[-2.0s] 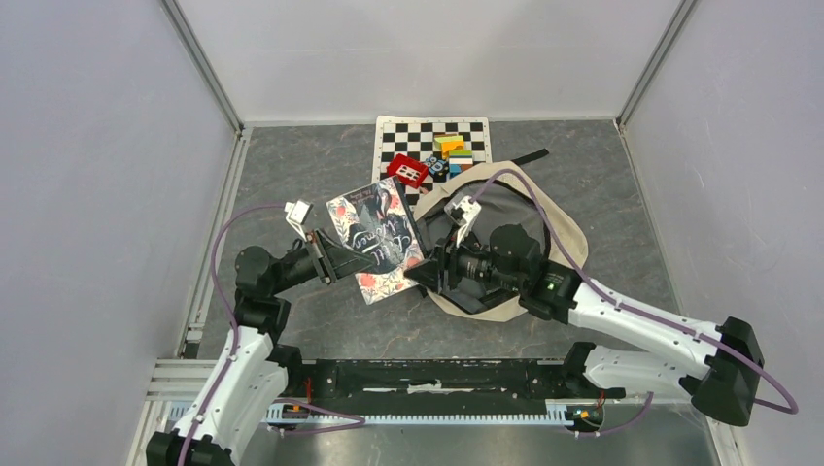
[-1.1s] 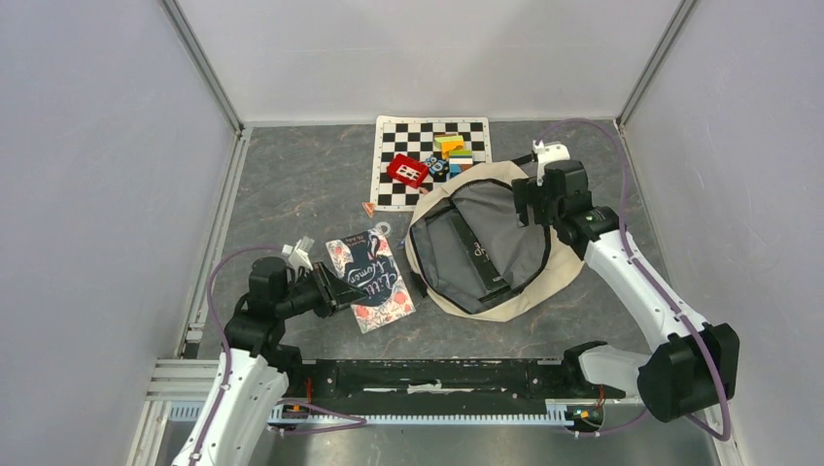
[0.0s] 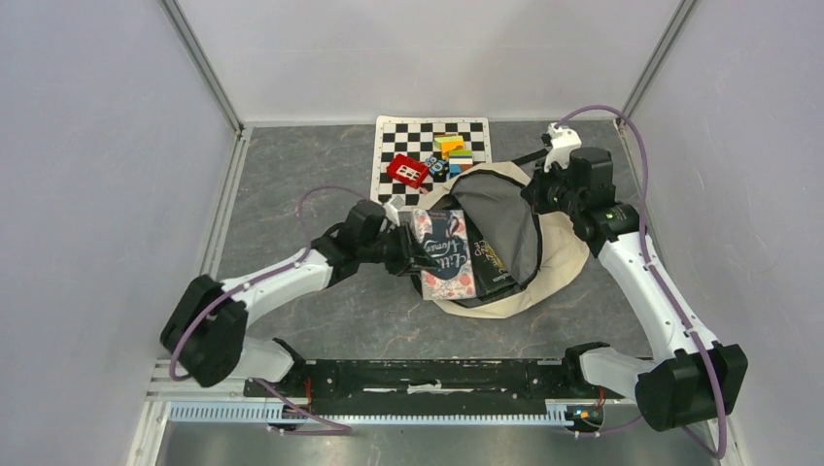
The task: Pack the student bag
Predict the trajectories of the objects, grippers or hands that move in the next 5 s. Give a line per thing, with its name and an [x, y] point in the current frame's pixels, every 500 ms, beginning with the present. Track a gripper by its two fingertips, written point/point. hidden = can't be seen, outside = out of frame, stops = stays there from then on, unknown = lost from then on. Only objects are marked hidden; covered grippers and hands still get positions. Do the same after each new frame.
floral-cover book: [444, 255] [460, 245] [469, 246] [478, 247] [481, 248] [475, 251] hidden hidden hidden hidden hidden
robot's left gripper: [433, 268]/[438, 266] [453, 260]/[457, 257] [462, 264]/[466, 261] [476, 260]/[480, 256] [490, 254]/[499, 247] [429, 269]/[455, 259] [394, 293]/[419, 281] [406, 289]/[430, 277] [420, 292]/[441, 282] [431, 292]/[442, 287] [438, 291]/[443, 289]
robot's right gripper: [525, 191]/[525, 191] [522, 189]/[522, 189] [523, 184]/[523, 184] [520, 188]/[520, 188] [506, 201]/[506, 201] [483, 219]/[483, 219] [438, 260]/[459, 249] [456, 230]/[490, 215] [518, 259]/[548, 255] [519, 270]/[538, 269] [518, 272]/[541, 271]

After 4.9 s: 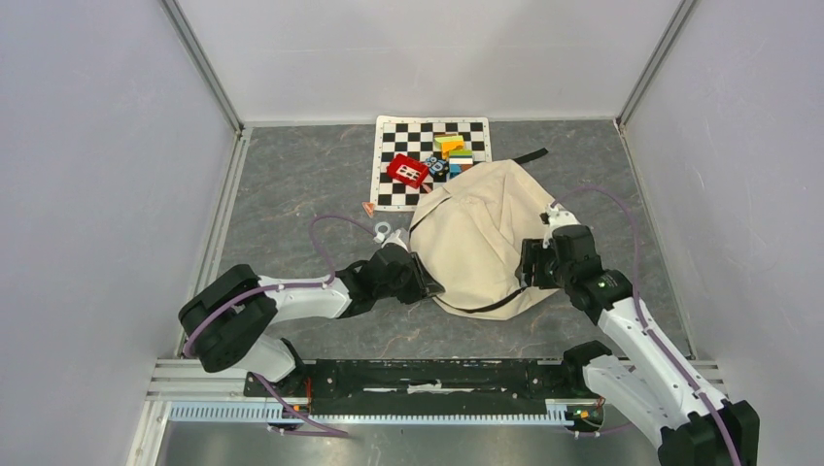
robot's left gripper: [437, 291]/[443, 289] [439, 291]/[442, 290] [440, 291]/[442, 290] [441, 291]/[442, 290] [441, 291]/[442, 290] [441, 291]/[442, 290] [442, 289]/[442, 289] [442, 287]/[442, 287] [440, 284]/[440, 284] [415, 274]/[433, 267] [406, 295]/[426, 292]
robot's right gripper: [517, 272]/[542, 270] [518, 275]/[529, 275] [519, 277]/[525, 277] [518, 278]/[526, 278] [521, 288]/[527, 288] [524, 287]/[524, 287] [518, 288]/[518, 288] [491, 301]/[491, 301] [454, 312]/[454, 312] [429, 301]/[438, 295] [443, 269]/[470, 256]

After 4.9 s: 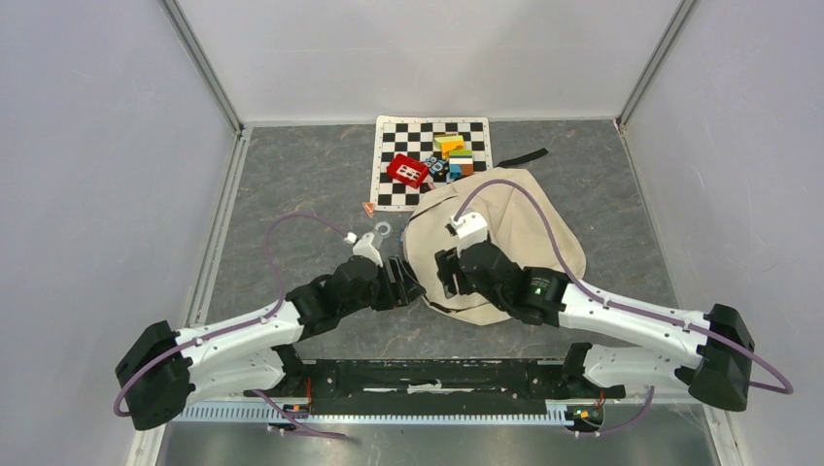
robot's left gripper: [403, 293]/[424, 289] [426, 302]/[434, 301] [434, 303]/[438, 302] [434, 300]/[438, 300] [427, 307]/[436, 306] [433, 312]/[439, 311] [437, 306]/[437, 306] [433, 303]/[433, 303] [435, 295]/[435, 295] [425, 273]/[425, 273] [401, 251]/[401, 251]
robot's right gripper: [439, 272]/[466, 259] [464, 275]/[492, 263] [464, 282]/[491, 270] [463, 286]/[492, 269] [460, 289]/[488, 269] [458, 289]/[486, 269] [450, 305]/[471, 278] [452, 316]/[467, 289] [459, 300]/[461, 298] [464, 293]/[464, 293] [467, 295]/[467, 295]

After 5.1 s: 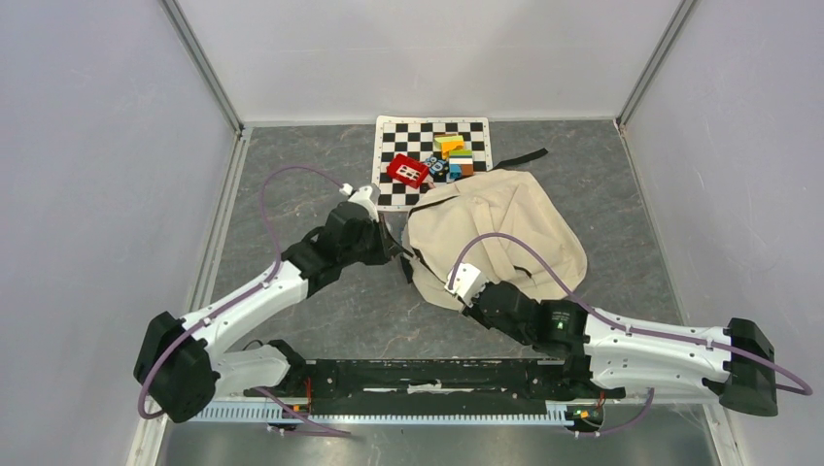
beige backpack: [493, 246] [491, 248] [489, 250] [489, 250] [489, 251] [489, 253] [487, 257] [484, 264] [479, 269] stops
robot's left gripper: [400, 247]/[400, 247] [408, 224]/[408, 224] [406, 232]/[406, 232] [402, 228]/[402, 228] [402, 227]/[402, 227] [399, 231]/[399, 231] [393, 228]/[393, 228] [390, 229]/[390, 229] [393, 234]/[393, 234] [404, 240]/[404, 240] [414, 245]/[414, 245]
robot's right gripper: [467, 296]/[467, 296] [464, 303]/[470, 294] [429, 280]/[454, 256] [416, 257]/[436, 240] [422, 250]/[422, 250] [425, 263]/[425, 263] [428, 282]/[428, 282] [431, 304]/[431, 304] [427, 325]/[430, 317] [411, 310]/[433, 284] [404, 291]/[422, 272]

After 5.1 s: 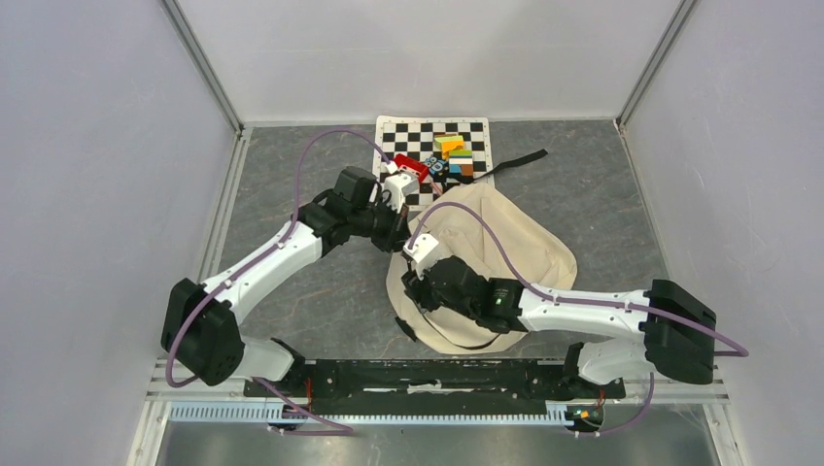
robot's left gripper: [416, 247]/[416, 247] [426, 247]/[426, 247] [413, 241]/[413, 241] [409, 237]/[409, 237] [415, 236]/[415, 236] [424, 225]/[424, 225] [423, 206]/[431, 209] [370, 212]/[405, 213] [387, 276]/[419, 275] [397, 293]/[417, 289] [407, 301]/[408, 301]
robot's right gripper: [406, 288]/[419, 276] [413, 291]/[413, 291] [415, 298]/[415, 298] [422, 301]/[422, 301] [425, 298]/[425, 298] [425, 300]/[425, 300] [418, 305]/[424, 294] [432, 266]/[463, 240] [515, 249]/[553, 247] [524, 270]/[554, 277] [521, 281]/[541, 287]

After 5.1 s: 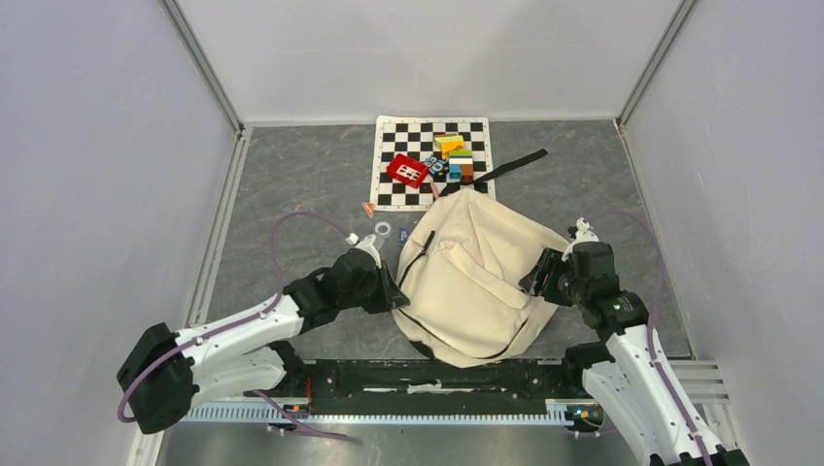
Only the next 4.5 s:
robot's right gripper: [520, 282]/[539, 287] [523, 286]/[533, 289] [527, 285]/[536, 287] [533, 279]/[536, 279] [529, 269]/[529, 269] [495, 264]/[495, 264] [466, 243]/[466, 243] [449, 224]/[449, 224] [439, 220]/[439, 220] [422, 220]/[422, 220]

